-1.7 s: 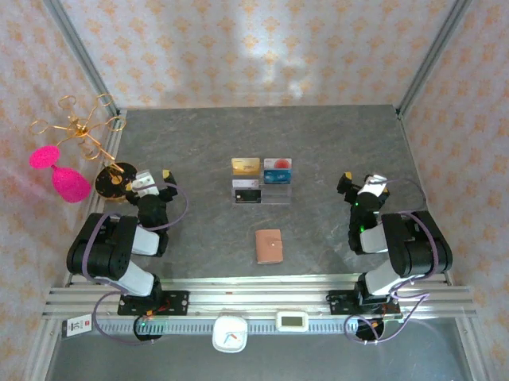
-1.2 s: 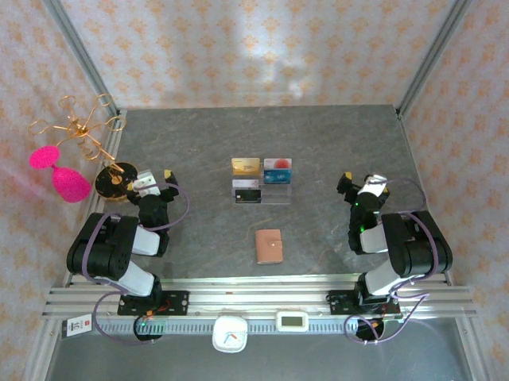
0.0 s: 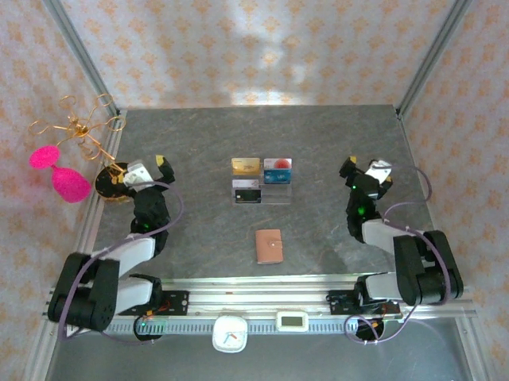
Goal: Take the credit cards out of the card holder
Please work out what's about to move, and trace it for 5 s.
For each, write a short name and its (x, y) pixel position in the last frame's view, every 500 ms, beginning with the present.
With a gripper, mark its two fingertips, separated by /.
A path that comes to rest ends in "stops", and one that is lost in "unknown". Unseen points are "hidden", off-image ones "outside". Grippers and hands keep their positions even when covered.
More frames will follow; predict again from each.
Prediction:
tan leather card holder: (269, 246) (269, 246) (269, 246) (269, 246) (266, 243) (258, 227) (250, 217) (250, 211) stops
robot's left gripper: (127, 170)/(156, 158) (126, 164)/(146, 146) (151, 177)/(163, 164) (193, 205)/(206, 198) (212, 218)/(228, 215) (230, 218)/(241, 219) (243, 219)/(247, 223) (245, 216)/(245, 216) (244, 210)/(244, 210) stops
robot's right gripper: (356, 159)/(381, 173) (329, 164)/(347, 177) (279, 216)/(293, 218) (272, 238)/(285, 238) (273, 235)/(273, 235) (267, 217)/(267, 217) (258, 205)/(258, 205) (255, 200)/(264, 199) (248, 201)/(263, 199) (251, 203)/(254, 203) (273, 201)/(273, 201)

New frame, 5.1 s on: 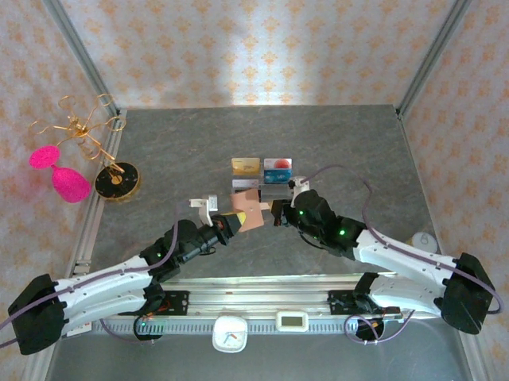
tan leather card holder: (247, 210) (257, 231) (250, 230) (246, 229) (254, 230) (254, 230) (253, 231) (253, 231) (253, 232) (253, 234) (253, 239)
robot's left gripper: (242, 213)/(242, 213) (251, 233)/(253, 233) (231, 227)/(244, 224) (222, 222)/(235, 220) (230, 228)/(237, 227) (235, 229)/(242, 229) (231, 223)/(239, 222) (211, 223)/(225, 221) (206, 223)/(221, 221) (214, 228)/(224, 226) (235, 235)/(235, 235)
robot's right gripper: (274, 202)/(274, 202) (278, 230)/(278, 230) (270, 226)/(270, 226) (264, 221)/(264, 221) (287, 232)/(291, 233) (286, 214)/(301, 215) (250, 216)/(256, 216) (238, 226)/(258, 223) (237, 232)/(257, 226) (245, 231)/(252, 229) (249, 236)/(252, 235)

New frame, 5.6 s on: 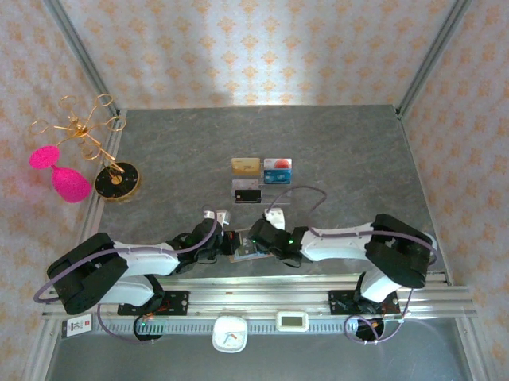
black VIP card: (246, 243) (244, 243) (244, 243) (244, 243) (248, 243) (252, 243) (253, 242) (268, 229) (266, 201) (251, 188) (245, 185)
robot's left gripper: (240, 238)/(240, 238) (238, 238)/(238, 238) (238, 238)/(238, 238) (239, 238)/(239, 238) (238, 239)/(238, 239) (243, 245)/(243, 245) (246, 244)/(246, 244) (244, 241)/(244, 241) (232, 199)/(240, 200) (234, 197)/(239, 199) (235, 196)/(235, 196)
robot's right gripper: (261, 237)/(272, 236) (272, 228)/(281, 227) (252, 239)/(257, 239) (251, 246)/(254, 246) (260, 248)/(260, 248) (261, 248)/(261, 248) (258, 245)/(262, 245) (276, 234)/(276, 234) (273, 206)/(273, 206) (255, 191)/(255, 191) (246, 194)/(246, 194)

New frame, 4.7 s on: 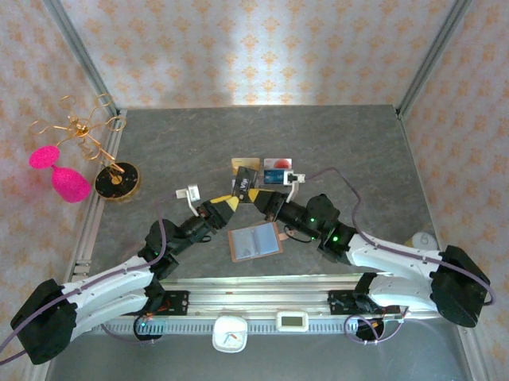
black VIP card: (244, 184) (245, 186) (264, 182) (275, 179) (281, 180) (279, 182) (280, 183) (278, 185) stops
robot's left gripper: (234, 197)/(237, 198) (237, 195)/(237, 195) (257, 184)/(257, 184) (268, 183)/(268, 183) (273, 180)/(273, 180) (272, 182)/(272, 182) (273, 183)/(273, 183) (271, 179)/(272, 183) (275, 159)/(279, 168) (225, 183)/(238, 188) (201, 192)/(214, 191)
robot's right gripper: (251, 191)/(251, 191) (256, 194)/(258, 194) (316, 181)/(318, 182) (314, 189)/(316, 190) (316, 189)/(318, 190) (318, 185)/(320, 186) (319, 184)/(320, 185) (317, 184)/(320, 186) (295, 192)/(303, 194) (241, 237)/(252, 231) (238, 244)/(248, 237)

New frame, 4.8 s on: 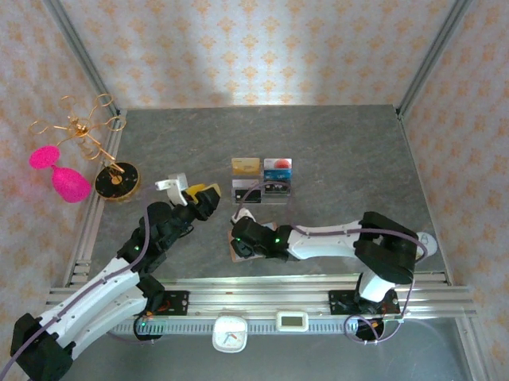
robot's left gripper: (204, 185)/(217, 185) (204, 200)/(215, 198) (235, 229)/(235, 229) (258, 237)/(259, 237) (259, 231)/(260, 231) (234, 239)/(234, 239) (234, 240)/(234, 240) (236, 239)/(236, 239) (234, 235)/(234, 235) (243, 240)/(243, 240) (244, 241)/(244, 241)
robot's right gripper: (237, 242)/(248, 235) (244, 239)/(246, 238) (248, 234)/(248, 234) (259, 226)/(268, 225) (266, 224)/(274, 223) (242, 234)/(246, 234) (249, 239)/(253, 239) (253, 240)/(253, 240) (259, 240)/(259, 240) (258, 240)/(258, 240) (263, 241)/(263, 241)

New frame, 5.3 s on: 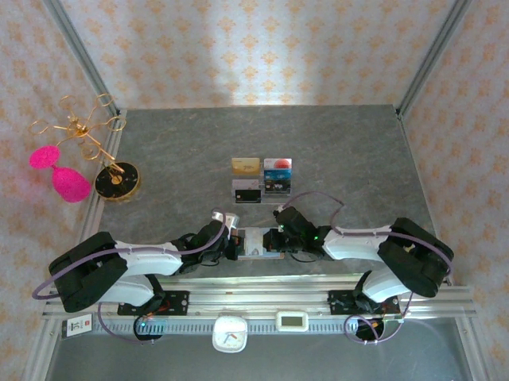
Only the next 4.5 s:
robot's left gripper: (244, 241)/(244, 241) (244, 241)/(244, 241) (242, 239)/(242, 239) (247, 230)/(247, 230) (242, 237)/(242, 237) (244, 237)/(244, 237) (244, 237)/(244, 237) (243, 237)/(243, 237) (251, 239)/(251, 239) (249, 239)/(249, 239)

